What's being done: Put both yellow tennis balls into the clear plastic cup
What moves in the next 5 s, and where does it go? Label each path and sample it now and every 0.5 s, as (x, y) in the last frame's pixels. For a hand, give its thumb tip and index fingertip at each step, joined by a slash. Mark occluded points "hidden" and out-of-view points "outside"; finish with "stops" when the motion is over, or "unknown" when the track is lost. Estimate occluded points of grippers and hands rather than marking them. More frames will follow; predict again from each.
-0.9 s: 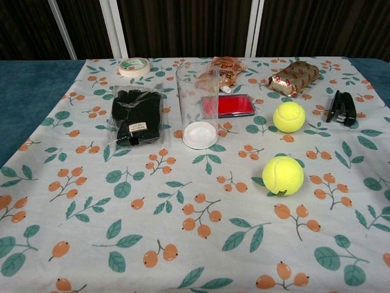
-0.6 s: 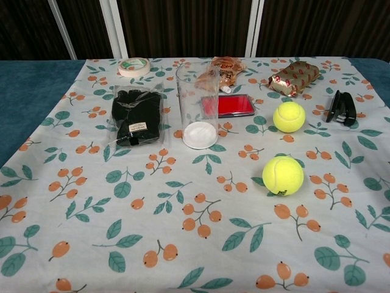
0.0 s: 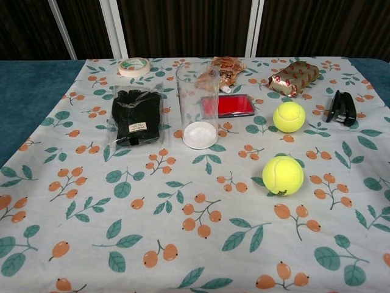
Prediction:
yellow tennis ball: (289, 117) (289, 117) (289, 117) (289, 117) (289, 114) (288, 92) (275, 37) (228, 19) (207, 51) (202, 108) (202, 123)
right robot hand: outside (358, 148)/(336, 92) (327, 135)/(310, 86) (295, 130)/(281, 89) (287, 132)/(275, 99) (285, 108)/(275, 82) (270, 56)/(263, 24) (223, 38)/(217, 4) (208, 71)/(195, 35) (223, 64)/(207, 15) (298, 78)/(271, 19)

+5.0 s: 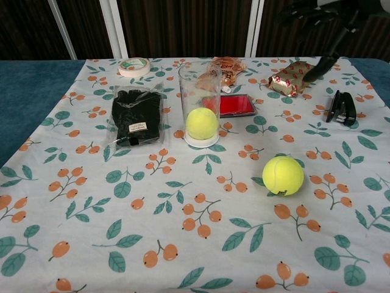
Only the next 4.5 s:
yellow tennis ball with black logo: (283, 176) (283, 176) (283, 176) (278, 172) (280, 91) (245, 27) (205, 52) (200, 95) stops
right robot hand: (305, 79)/(276, 21) (328, 174)/(288, 102) (297, 203)/(264, 148) (275, 186)/(260, 159) (275, 104)/(262, 78) (239, 38)/(231, 10) (203, 56)/(189, 22) (216, 75)/(190, 21) outside outside

